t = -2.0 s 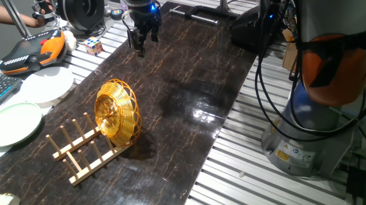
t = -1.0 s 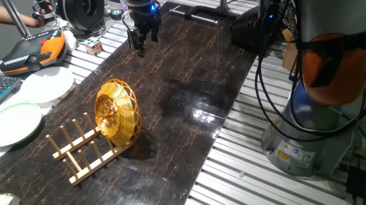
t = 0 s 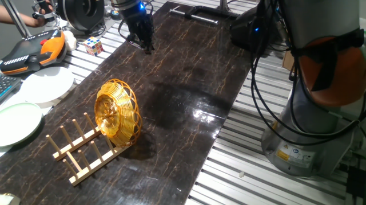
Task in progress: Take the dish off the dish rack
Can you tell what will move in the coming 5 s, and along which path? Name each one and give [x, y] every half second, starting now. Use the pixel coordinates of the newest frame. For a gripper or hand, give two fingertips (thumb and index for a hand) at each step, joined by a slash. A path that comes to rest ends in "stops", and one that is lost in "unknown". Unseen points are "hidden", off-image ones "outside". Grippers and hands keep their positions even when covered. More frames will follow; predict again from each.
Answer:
human hand: [45, 11]/[51, 7] [45, 11]/[51, 7] [44, 11]/[50, 6] [42, 7]/[48, 4] [39, 1]/[44, 1] outside [27, 1]/[31, 2] [24, 2]/[29, 4] [24, 3]/[29, 6] [25, 5]/[30, 8] [25, 6]/[29, 9]
gripper: [149, 53]/[151, 49] [150, 51]/[150, 51] [150, 51]/[150, 51] [150, 50]/[150, 50] [149, 51]/[149, 51] [148, 52]/[148, 52] [134, 59]/[134, 59] [123, 69]/[123, 69] [116, 77]/[120, 76] [111, 83]/[127, 78] [110, 88]/[128, 84]

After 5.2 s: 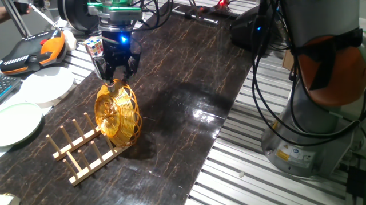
orange wicker dish: [118, 113] [119, 112] [120, 112] [119, 110] [118, 110] [119, 106] [120, 102] [122, 96] [126, 84] [131, 72] [136, 61]
wooden dish rack: [90, 149] [93, 147] [97, 144] [99, 142] [100, 142] [102, 141] [104, 140] [107, 139] [108, 138] [110, 137] [110, 136]
gripper: [111, 89]/[125, 86] [115, 89]/[119, 89] [113, 87]/[115, 87] [109, 84]/[112, 83] [108, 85]/[111, 85] [108, 83]/[110, 84] [109, 77]/[112, 77] [110, 71]/[113, 71] [113, 58]/[115, 58] [118, 46]/[120, 47] [123, 41]/[125, 41]

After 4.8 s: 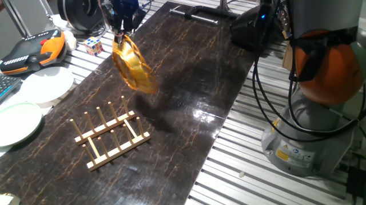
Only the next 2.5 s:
orange wicker dish: [133, 65] [139, 56] [145, 55] [149, 57] [148, 66] [146, 77]
gripper: [120, 42]/[122, 42] [128, 38]/[129, 38] [133, 42]/[135, 41] [140, 48]/[141, 47] [137, 54]/[137, 54] [130, 60]/[135, 54]

